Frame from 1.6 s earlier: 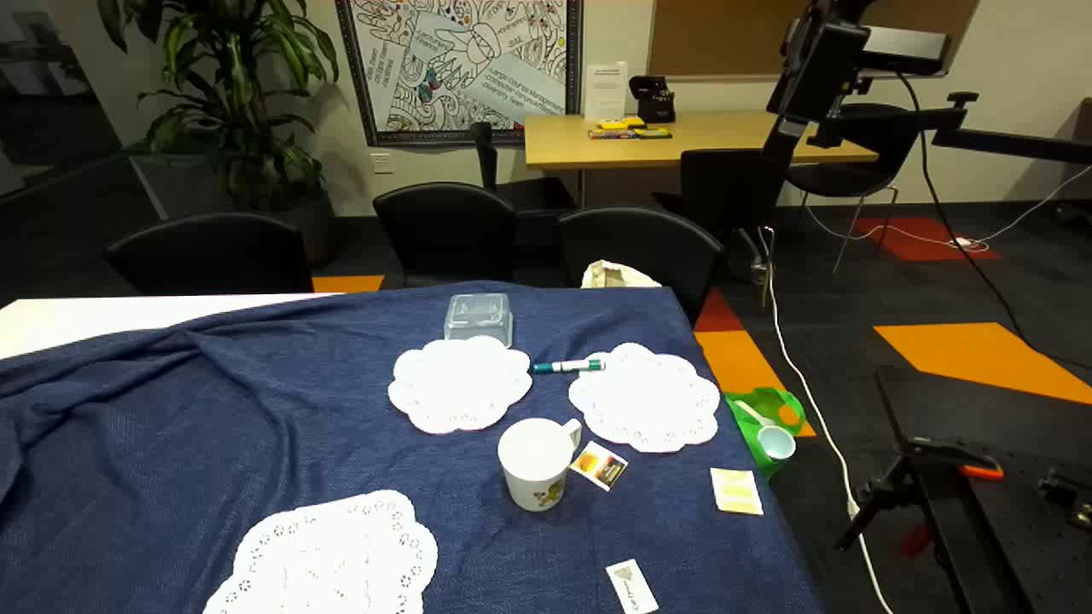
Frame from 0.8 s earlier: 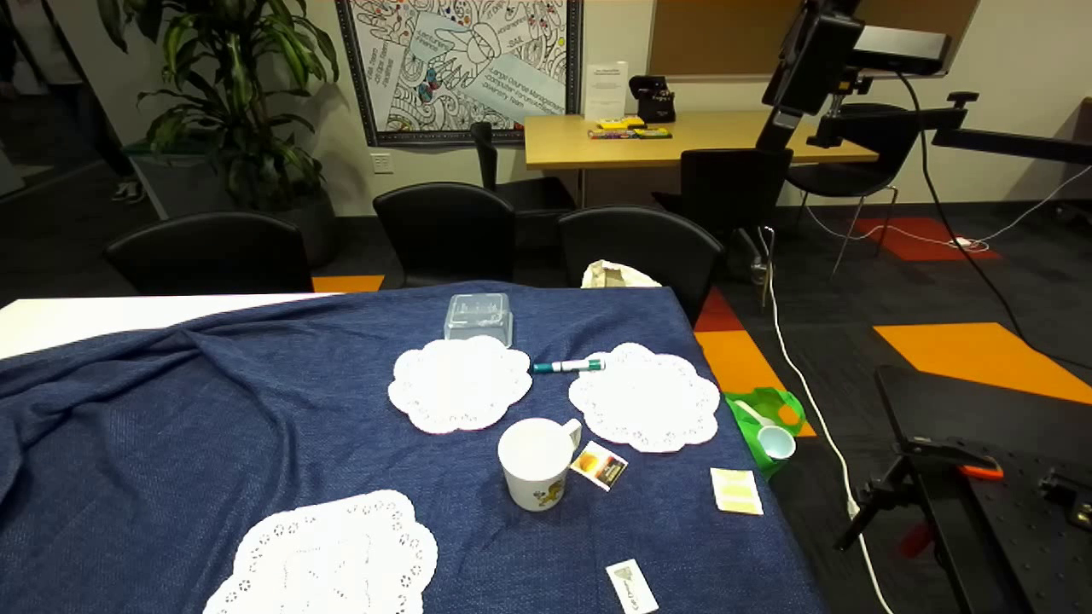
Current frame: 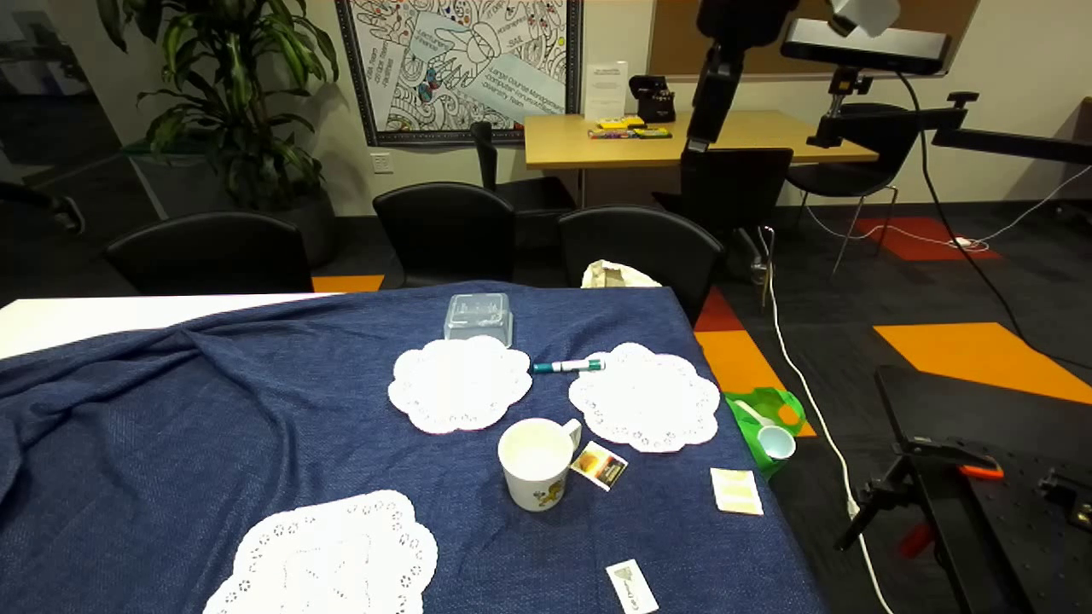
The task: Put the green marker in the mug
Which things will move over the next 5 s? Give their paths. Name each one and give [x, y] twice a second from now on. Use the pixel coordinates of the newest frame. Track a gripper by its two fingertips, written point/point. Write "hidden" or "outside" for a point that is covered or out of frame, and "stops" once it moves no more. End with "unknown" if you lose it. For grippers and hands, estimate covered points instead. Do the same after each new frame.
gripper: [696, 123]/[687, 163] [664, 182]/[659, 223] [664, 215]/[661, 255] [660, 220]/[657, 260] [631, 260]/[638, 297] [618, 290]/[630, 324] [613, 315]/[623, 349] [613, 317]/[623, 351] [601, 327]/[610, 360] [584, 333]/[591, 362] [572, 347]/[577, 368]

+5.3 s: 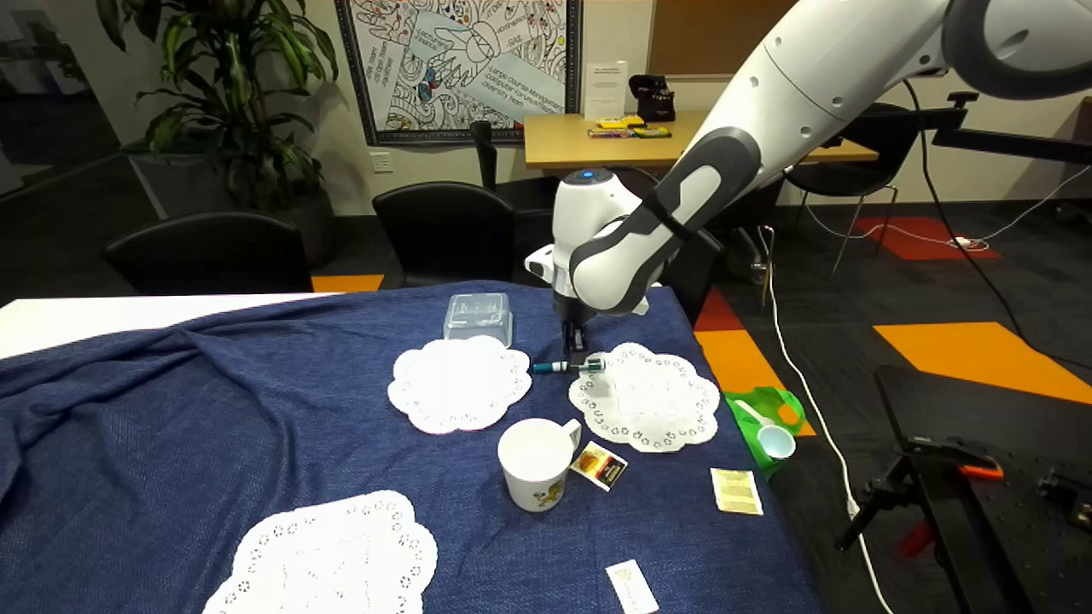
green marker: [568, 365] [566, 363] [566, 365] [574, 363] [581, 353] [588, 342] [596, 343] [579, 352] [557, 363] [536, 375] [538, 384]
gripper: [569, 351]/[572, 369] [566, 358]/[567, 365] [563, 360]/[565, 368] [572, 359]/[574, 366] [579, 346]/[581, 354] [584, 337]/[588, 345] [593, 338]/[597, 346] [582, 344]/[587, 352] [555, 357]/[563, 365] [529, 373]/[541, 380] [534, 382]/[549, 388]

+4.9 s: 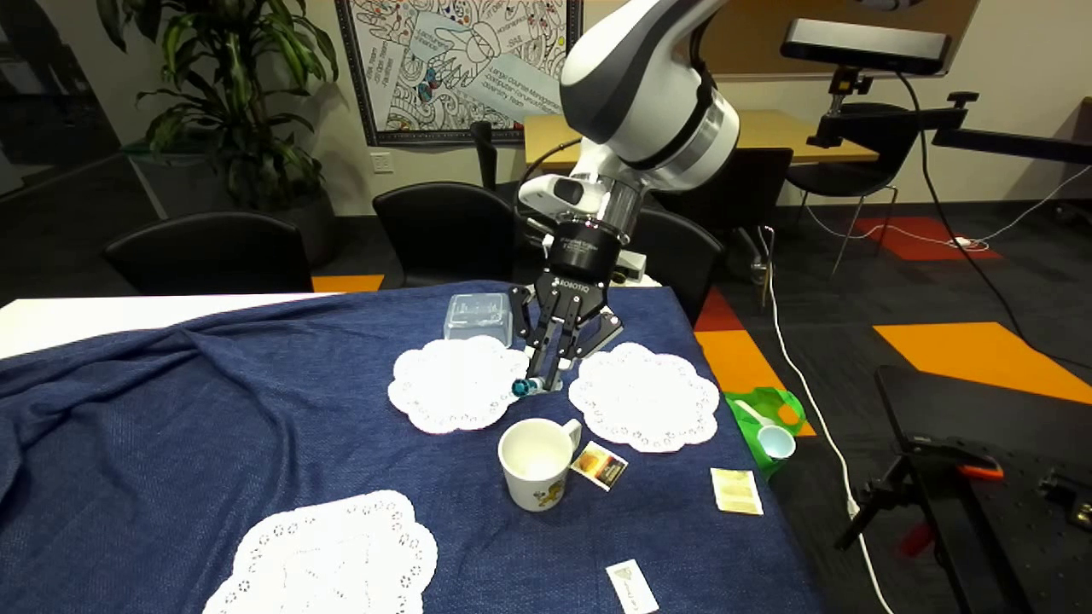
green marker: [537, 384] [544, 384] [551, 384] [548, 393] [545, 402] [543, 419] [542, 440] [540, 462] stops
gripper: [531, 383]/[546, 388] [546, 382]/[563, 386] [543, 384]/[559, 388] [533, 391]/[549, 396] [524, 397]/[539, 402] [544, 406]/[559, 411] [536, 418]/[550, 422] [528, 430]/[552, 438] [510, 419]/[570, 438] [505, 401]/[578, 421] [531, 377]/[615, 398]

